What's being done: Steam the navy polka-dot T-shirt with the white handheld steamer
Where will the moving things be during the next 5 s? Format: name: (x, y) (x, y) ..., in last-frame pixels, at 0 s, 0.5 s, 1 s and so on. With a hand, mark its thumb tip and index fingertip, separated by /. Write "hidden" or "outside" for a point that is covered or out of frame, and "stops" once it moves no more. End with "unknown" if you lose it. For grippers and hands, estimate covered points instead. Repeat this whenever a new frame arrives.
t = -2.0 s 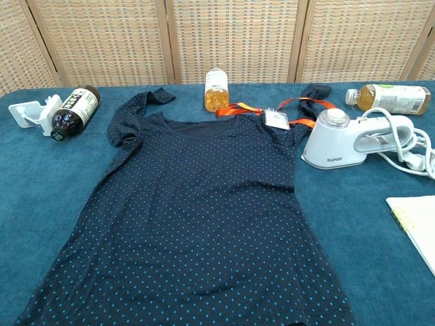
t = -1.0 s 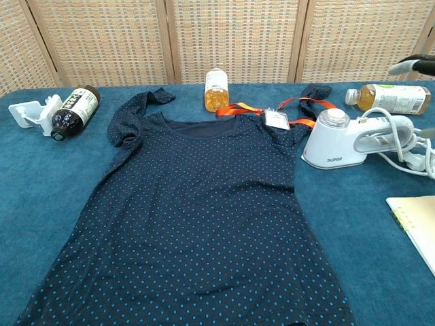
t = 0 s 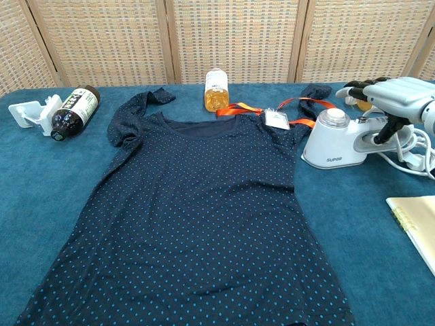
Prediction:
white handheld steamer: (355, 139) (355, 139) (345, 130) (333, 83) (245, 97) (190, 157) (200, 172) (229, 168) (246, 164) (220, 173) (220, 177)
five-fingered robot hand: (366, 143)/(336, 95) (364, 141)/(334, 98) (355, 126)/(338, 107) (347, 80)/(329, 58) (262, 94)/(243, 70) (205, 149)/(184, 128) (217, 164)/(194, 143) (245, 161)/(225, 140) (263, 159)/(244, 139) (237, 167)/(217, 147) (237, 170)/(215, 150)

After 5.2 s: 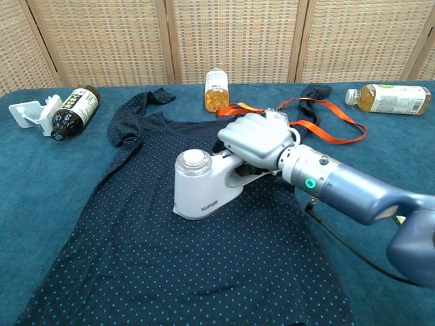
white handheld steamer: (220, 179) (272, 165) (265, 170) (219, 198) (236, 197) (256, 194) (260, 199) (223, 229) (243, 227) (280, 200) (308, 138)
five-fingered robot hand: (237, 172)/(215, 151) (290, 159)/(271, 139) (283, 164)/(263, 144) (241, 190)/(216, 170) (261, 188)/(236, 169) (281, 185)/(256, 165) (285, 190)/(259, 169) (252, 215)/(221, 194) (271, 208)/(239, 190) (306, 184)/(275, 168) (327, 129)/(300, 112)

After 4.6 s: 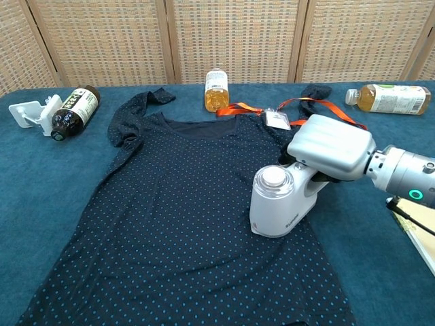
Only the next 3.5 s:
white handheld steamer: (287, 194) (313, 124) (376, 84) (386, 118) (387, 132) (387, 137) stops
five-fingered robot hand: (312, 179)/(281, 163) (331, 116)/(305, 99) (394, 80)/(375, 62) (402, 113)/(383, 95) (406, 136)/(371, 96) (411, 147)/(370, 91) (432, 139)/(381, 88) outside

